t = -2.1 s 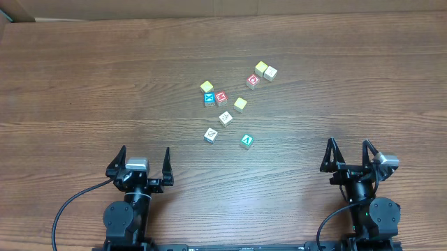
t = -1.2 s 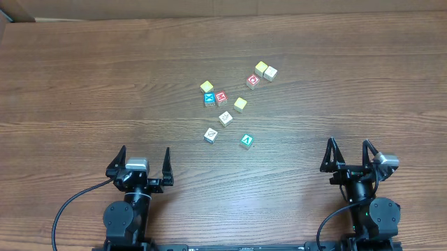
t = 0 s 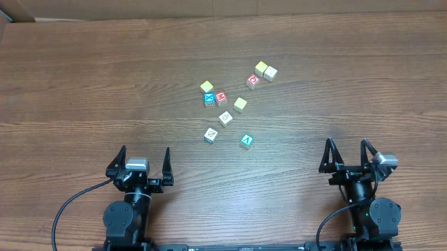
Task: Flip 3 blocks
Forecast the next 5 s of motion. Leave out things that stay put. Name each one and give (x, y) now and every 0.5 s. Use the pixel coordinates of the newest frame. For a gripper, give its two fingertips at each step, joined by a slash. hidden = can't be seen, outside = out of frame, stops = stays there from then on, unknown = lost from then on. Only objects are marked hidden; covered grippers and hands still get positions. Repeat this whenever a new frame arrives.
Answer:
green letter block: (247, 141) (247, 141) (247, 141) (247, 141) (247, 141) (247, 141) hidden hidden hidden hidden (261, 183)
robot's left gripper: (128, 148)/(166, 150) (128, 148)/(166, 150) (128, 148)/(166, 150) (150, 153)/(184, 159) (160, 112)/(192, 110) (172, 131)/(200, 121) stops
robot's right gripper: (329, 140)/(361, 141) (328, 135)/(362, 133) (301, 138)/(330, 147) (281, 151)/(310, 160) (254, 157)/(287, 152) (252, 151)/(280, 142) (235, 154)/(258, 139) (238, 142)/(252, 131) (242, 144)/(250, 139) (245, 149)/(250, 147) (252, 167)/(258, 166)

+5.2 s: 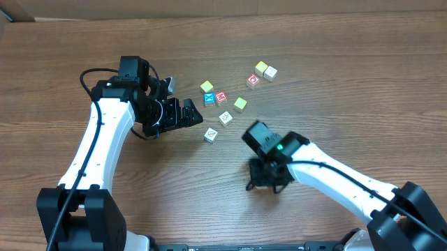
robot's left gripper: (173, 128)/(200, 120) (172, 128)/(200, 120) (172, 128)/(200, 120) (173, 128)/(200, 120) (179, 129)/(198, 124) (196, 136)/(216, 139) (201, 132)/(214, 137) (207, 137)/(210, 138) (221, 143)/(225, 143) (240, 177)/(244, 177) (244, 176)/(247, 175)
robot's right gripper: (260, 179)/(266, 179) (262, 180)/(269, 180) (258, 178)/(268, 177) (238, 157)/(266, 153) (243, 127)/(276, 125) (258, 122)/(289, 125) (267, 130)/(296, 130) (272, 138)/(298, 139) (293, 124)/(320, 131) (294, 129)/(321, 135) (294, 134)/(322, 140)

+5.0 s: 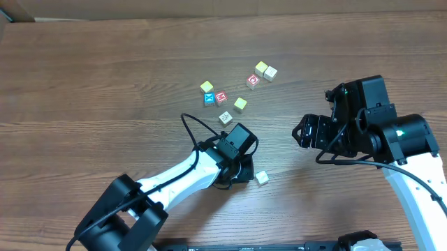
robot's left gripper: (244, 176)/(247, 175) (248, 176)/(251, 175) (247, 185)/(250, 184) (240, 180)/(243, 180) (245, 179)/(248, 180) (237, 179)/(256, 180) (221, 130)/(250, 130) (220, 113)/(243, 112) (218, 114)/(241, 116) (217, 113)/(240, 117) (219, 118)/(236, 121)
robot's right gripper: (294, 134)/(322, 140) (295, 137)/(322, 143) (295, 137)/(322, 143) (295, 139)/(323, 144) (295, 140)/(323, 145) (295, 140)/(323, 145) (294, 139)/(324, 144) (283, 140)/(313, 143) (282, 140)/(312, 144) stops

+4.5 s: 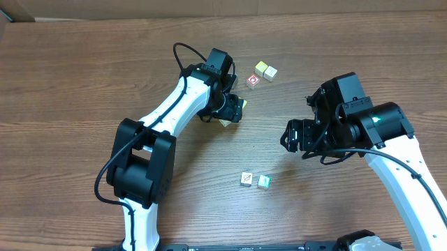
white block with animal drawing: (226, 119) (224, 120) (223, 122) (221, 128) (219, 135) (215, 136) (216, 161) (226, 175) (230, 176) stops
robot's left gripper: (217, 113)/(240, 117) (219, 118)/(236, 121) (222, 121)/(229, 122) (217, 128)/(228, 128) (219, 133)/(227, 132) (210, 132)/(214, 132) (212, 171)/(217, 172) (228, 172)/(233, 172) (230, 174)/(234, 174) (229, 176)/(239, 177) (229, 173)/(240, 174)

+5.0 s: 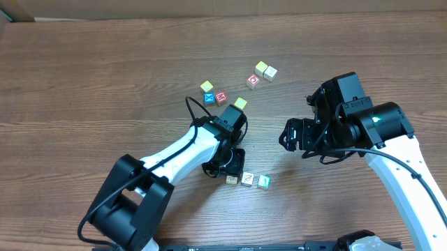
green letter block: (263, 182) (263, 182) (263, 182) (263, 182) (263, 182) (261, 181) (258, 181) (255, 180) stops
robot's left gripper: (229, 173)/(240, 174) (225, 162)/(226, 162) (211, 164)/(211, 164) (211, 177)/(211, 177) (216, 174)/(216, 174) (216, 174)/(216, 174) (216, 175)/(216, 175) (217, 181)/(217, 181) (223, 179)/(223, 179) (223, 181)/(223, 181) (226, 178)/(226, 178)
robot's right gripper: (281, 141)/(312, 145) (289, 139)/(302, 140) (291, 163)/(291, 163) (284, 179)/(284, 179) (275, 183)/(275, 183) (273, 182)/(273, 182) (264, 185)/(265, 185) stops

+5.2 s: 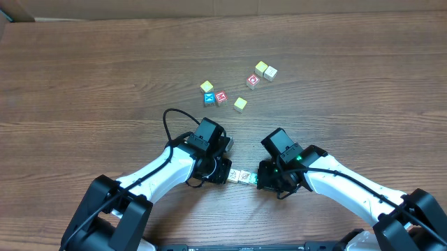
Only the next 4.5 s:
green letter block: (254, 180) (254, 180) (252, 181) (250, 183) (248, 185) stops
robot's left gripper: (226, 177)/(226, 177) (226, 174)/(226, 174) (226, 171)/(226, 171) (225, 171)/(225, 171) (225, 169)/(226, 170) (225, 170)/(226, 170) (222, 169)/(223, 169) (211, 171)/(211, 171) (217, 181)/(217, 181) (218, 185)/(218, 185)
robot's right gripper: (262, 185)/(262, 185) (261, 185)/(261, 185) (259, 187)/(259, 187) (255, 192)/(255, 192) (255, 193)/(255, 193) (254, 194)/(254, 194) stops

